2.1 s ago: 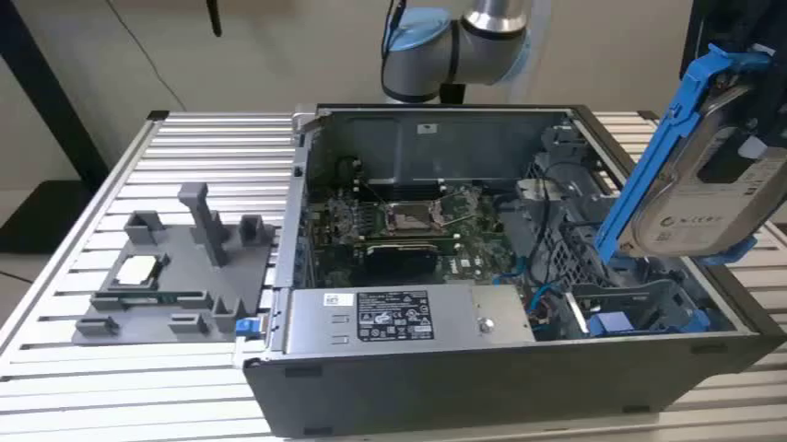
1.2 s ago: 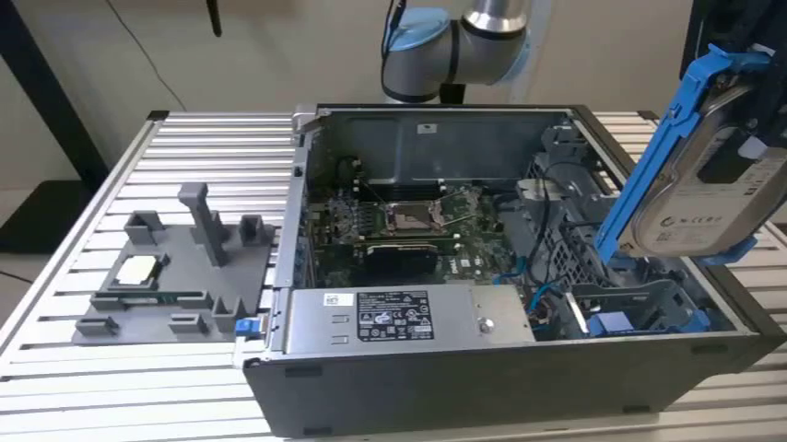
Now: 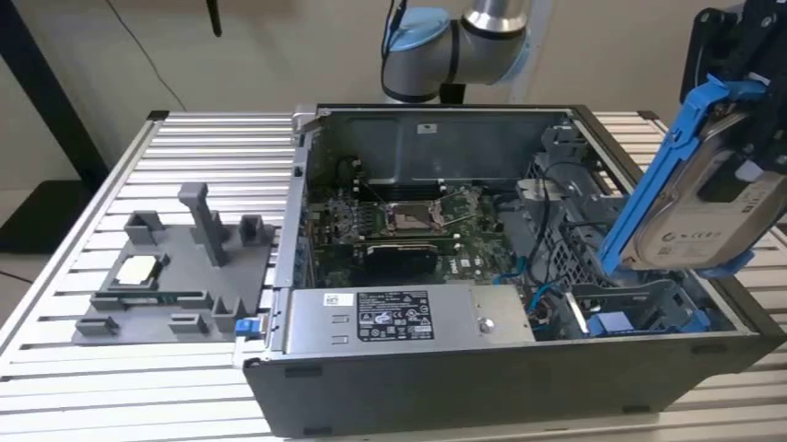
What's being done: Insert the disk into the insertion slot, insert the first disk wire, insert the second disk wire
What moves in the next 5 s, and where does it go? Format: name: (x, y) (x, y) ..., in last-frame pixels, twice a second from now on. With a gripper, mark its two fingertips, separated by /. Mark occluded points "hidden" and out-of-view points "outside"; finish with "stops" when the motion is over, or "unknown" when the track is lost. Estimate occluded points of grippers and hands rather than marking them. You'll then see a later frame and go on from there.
hard disk in blue caddy: (705, 187) (697, 196) (687, 205) (679, 211) (672, 216) (666, 220) (665, 224) (664, 227) (661, 229) (657, 232) (654, 235)
gripper: (688, 179)/(710, 199) (681, 188)/(702, 208) (673, 196)/(693, 216) (667, 202)/(686, 222) (660, 207)/(679, 227) (653, 211)/(672, 231) (655, 215)/(674, 235) (654, 218)/(673, 239) (651, 220)/(669, 240) (647, 223)/(664, 243) (643, 226)/(659, 246)

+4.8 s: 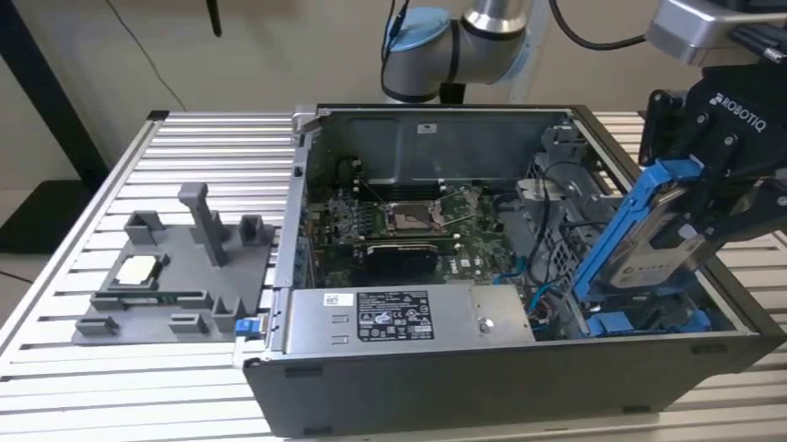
hard disk in blue caddy: (654, 235) (654, 237) (655, 240) (656, 244) (651, 249) (647, 252) (645, 253) (648, 248) (647, 247) (650, 246) (659, 244)
gripper: (645, 225)/(661, 245) (643, 228)/(660, 248) (646, 230)/(663, 250) (647, 235)/(664, 255) (642, 241)/(658, 262) (638, 247)/(654, 268) (640, 243)/(655, 263) (644, 236)/(661, 257) (641, 236)/(657, 257) (642, 233)/(659, 254) (651, 232)/(668, 252)

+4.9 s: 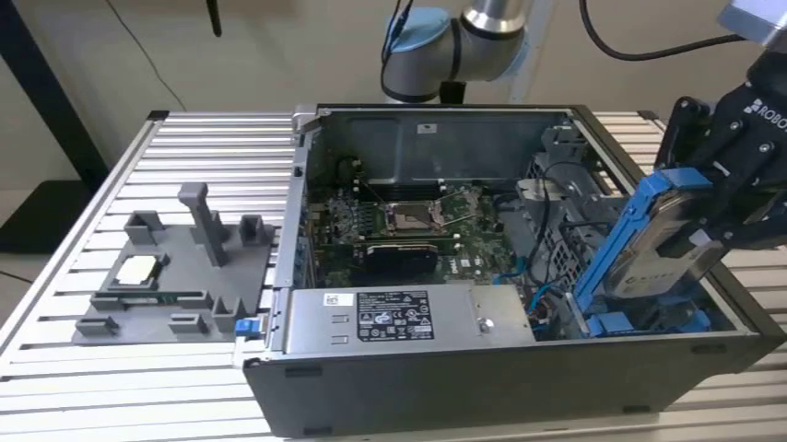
hard disk in blue caddy: (657, 244) (663, 244) (660, 245) (654, 256) (645, 274) (637, 291) (628, 309) (625, 316) stops
gripper: (649, 232)/(666, 253) (656, 232)/(673, 252) (651, 233)/(667, 253) (649, 231)/(665, 252) (648, 234)/(663, 255) (646, 236)/(662, 257) (646, 225)/(667, 253) (643, 218)/(664, 245) (638, 216)/(658, 243) (641, 217)/(661, 245) (647, 218)/(667, 246)

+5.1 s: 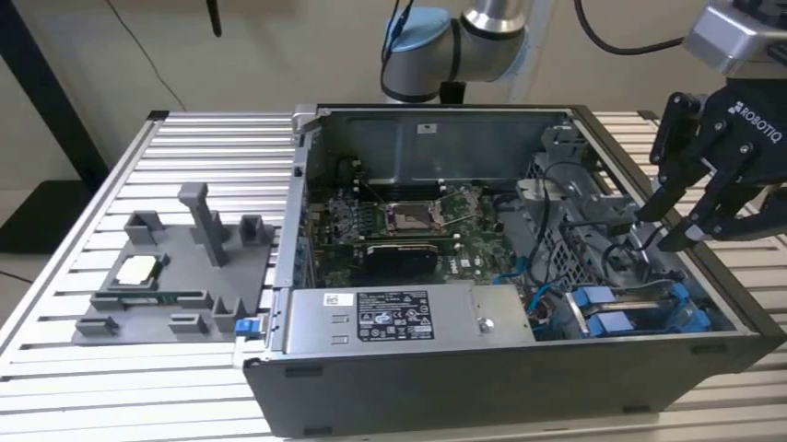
gripper: (648, 219)/(668, 246) (650, 217)/(670, 245) (643, 216)/(663, 243) (632, 212)/(651, 239) (622, 209)/(640, 235) (614, 208)/(631, 233) (610, 212)/(627, 237) (613, 220)/(621, 233) (615, 224)/(620, 231) (623, 230)/(629, 237) (631, 234)/(636, 242)

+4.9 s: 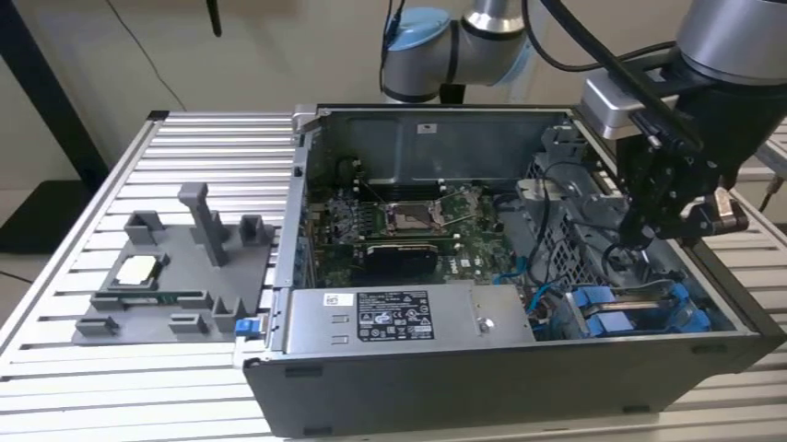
gripper: (630, 234)/(635, 241) (633, 237)/(639, 245) (634, 238)/(639, 246) (634, 239)/(640, 246) (635, 239)/(641, 247) (636, 240)/(642, 247) (640, 242)/(646, 249) (640, 245)/(646, 253) (641, 250)/(646, 258) (642, 255)/(647, 263) (642, 257)/(647, 265)

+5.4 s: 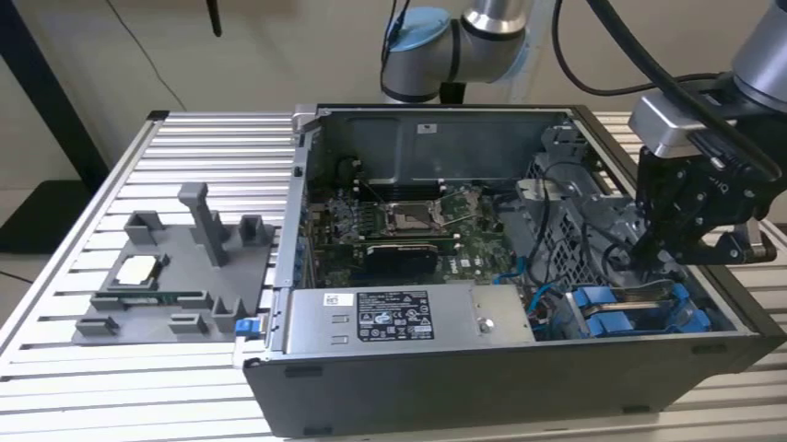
gripper: (642, 258)/(647, 265) (641, 261)/(647, 269) (641, 264)/(647, 272) (641, 266)/(646, 274) (642, 270)/(648, 278) (646, 274)/(652, 282) (650, 277)/(656, 285) stops

